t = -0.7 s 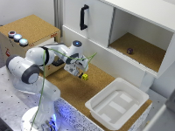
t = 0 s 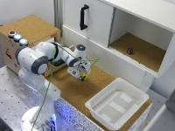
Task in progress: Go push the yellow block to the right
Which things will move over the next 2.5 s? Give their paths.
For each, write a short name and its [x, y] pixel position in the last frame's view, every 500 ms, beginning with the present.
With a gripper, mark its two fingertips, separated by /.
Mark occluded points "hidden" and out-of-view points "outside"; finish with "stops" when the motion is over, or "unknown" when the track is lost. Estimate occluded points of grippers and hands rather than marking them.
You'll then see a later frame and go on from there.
yellow block: [85, 77] [87, 78] [89, 79] stops
gripper: [80, 71]/[80, 71] [83, 72]/[83, 72] [87, 74]/[87, 74] [89, 75]/[89, 75] [89, 75]/[89, 75] [88, 75]/[88, 75]

